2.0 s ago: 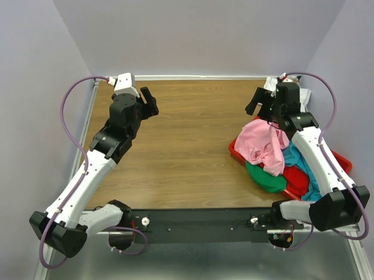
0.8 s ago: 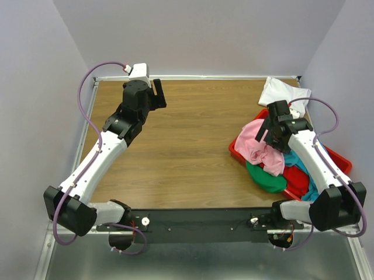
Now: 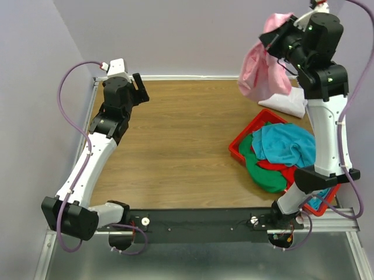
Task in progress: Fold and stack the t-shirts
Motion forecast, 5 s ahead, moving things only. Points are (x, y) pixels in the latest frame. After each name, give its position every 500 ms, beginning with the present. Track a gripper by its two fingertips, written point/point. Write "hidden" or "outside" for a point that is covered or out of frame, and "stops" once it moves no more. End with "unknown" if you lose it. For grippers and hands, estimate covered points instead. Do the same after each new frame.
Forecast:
pink t-shirt: (265, 64) (225, 89) (186, 122) (162, 142) (162, 141) (163, 128) (167, 101) (172, 125) stops
robot's left gripper: (125, 91)/(143, 87) (112, 94)/(130, 88) (118, 118)/(135, 113) (133, 141)/(147, 136) (141, 144)/(147, 141) (141, 124)/(141, 124) (113, 94)/(113, 94) (114, 118)/(128, 112) (129, 120)/(141, 116) (132, 124)/(140, 122) (129, 123)/(137, 121)
robot's right gripper: (260, 36)/(260, 36) (181, 69)/(194, 69) (199, 112)/(216, 113) (190, 126)/(205, 126) (188, 130)/(200, 130) (191, 119)/(191, 119) (220, 93)/(220, 93) (220, 126)/(237, 126) (208, 114)/(224, 114) (208, 117)/(223, 118) (209, 122)/(224, 123)

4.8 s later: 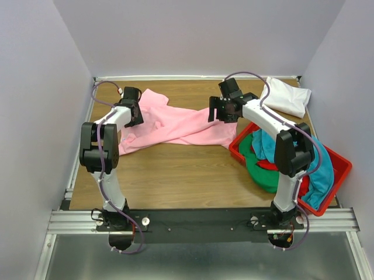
pink t-shirt: (172, 125) (172, 125) (172, 125) (172, 125) (172, 125) (172, 125) (172, 125) (172, 125) (172, 125) (172, 124) (167, 101)
robot's left gripper: (130, 125)/(137, 123) (132, 122)/(136, 121) (133, 122)/(133, 122) (130, 122)/(132, 121) (131, 123)/(131, 123) (128, 113)/(128, 113) (126, 120)/(126, 120) (126, 120)/(126, 120) (126, 121)/(126, 121) (124, 115)/(124, 115) (102, 64)/(102, 64)
robot's right gripper: (209, 121)/(224, 122) (209, 123)/(224, 124) (209, 123)/(224, 124) (210, 124)/(224, 125) (210, 124)/(225, 125) (206, 113)/(221, 114) (216, 103)/(229, 105) (218, 102)/(229, 104) (220, 106)/(228, 107) (222, 105)/(222, 105) (223, 78)/(223, 78)

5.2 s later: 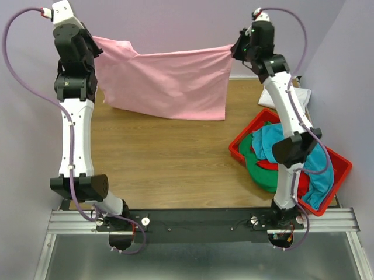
pink t-shirt: (164, 82) (139, 79) (151, 97) (157, 108) (147, 100) (145, 103) (157, 121) (165, 133) (165, 132) (164, 130) (163, 126)
robot's left gripper: (87, 38)/(87, 38) (50, 53)/(50, 53) (76, 40)/(76, 40) (84, 28)/(84, 28) (60, 40)/(60, 40) (44, 28)/(44, 28) (117, 51)/(117, 51) (114, 67)/(132, 66) (119, 121)/(137, 117) (125, 137)/(141, 133) (123, 128)/(139, 123)
robot's right gripper: (232, 49)/(232, 49) (240, 51)/(240, 51) (236, 47)/(236, 47) (230, 47)/(230, 47) (238, 54)/(238, 54) (248, 50)/(248, 50) (221, 70)/(221, 70) (218, 82)/(234, 86) (206, 108)/(222, 109) (200, 121)/(215, 122) (197, 119)/(212, 121)

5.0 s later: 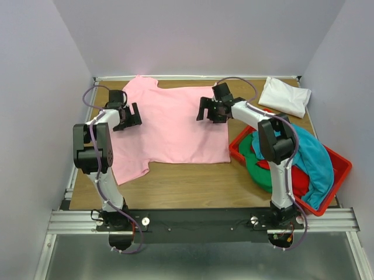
pink t-shirt: (163, 126) (162, 118) stops
robot's left gripper: (123, 129)/(139, 124) (122, 121)/(137, 117) (102, 140)/(118, 128) (111, 167)/(122, 158) (115, 173)/(123, 165) (115, 173)/(122, 166) (118, 168)/(118, 168) (114, 157)/(114, 157) (106, 151)/(106, 151) stops
robot's right gripper: (197, 120)/(212, 122) (193, 111)/(208, 114) (197, 106)/(212, 109) (213, 112)/(228, 117) (215, 111)/(230, 116) (225, 107)/(239, 113) (228, 108)/(243, 114) (209, 129)/(224, 130) (211, 142)/(225, 143) (209, 150)/(220, 149) (212, 157)/(220, 157)

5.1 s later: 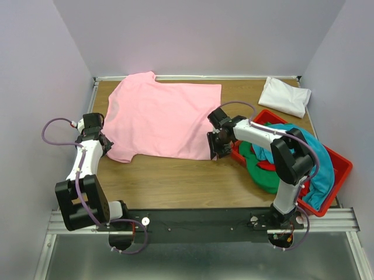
pink t-shirt: (160, 118) (160, 118) (162, 121) (162, 119) (164, 115) (164, 114) (165, 112) (165, 111) (165, 111) (165, 112) (164, 118)
robot's left gripper: (105, 150)/(105, 150) (105, 150)/(105, 150) (104, 150)/(104, 150) (108, 133)/(108, 133) (114, 120)/(114, 120) (117, 112)/(117, 112) (120, 109)/(120, 109) (116, 97)/(128, 91) (134, 126)/(145, 120) (133, 130)/(144, 125) (130, 135)/(141, 130)
robot's right gripper: (212, 157)/(219, 157) (216, 158)/(216, 158) (220, 162)/(220, 162) (213, 144)/(213, 144) (221, 133)/(221, 133) (223, 130)/(223, 130) (223, 127)/(223, 127) (221, 108)/(231, 111) (213, 123)/(223, 125) (210, 129)/(220, 130) (212, 142)/(222, 143)

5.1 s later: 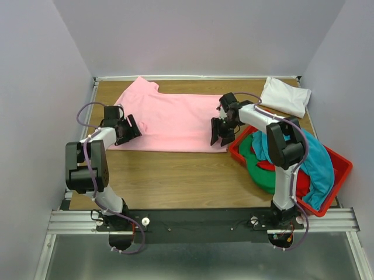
pink t-shirt: (164, 120) (164, 122) (164, 122) (163, 128) (161, 137) (159, 145) stops
robot's left gripper: (129, 140)/(141, 134) (123, 112)/(136, 106) (134, 121)/(145, 115) (133, 128)/(144, 123) (129, 139)/(142, 135) (122, 142)/(136, 137) (117, 91)/(131, 85) (120, 95)/(133, 92) (122, 102)/(134, 98) stops
robot's right gripper: (211, 144)/(221, 145) (203, 120)/(212, 121) (202, 127)/(211, 128) (204, 136)/(213, 137) (203, 146)/(212, 147) (201, 148)/(211, 149) (216, 100)/(226, 103) (219, 109)/(228, 112) (219, 113)/(227, 116) (218, 116)/(226, 119) (217, 116)/(225, 119)

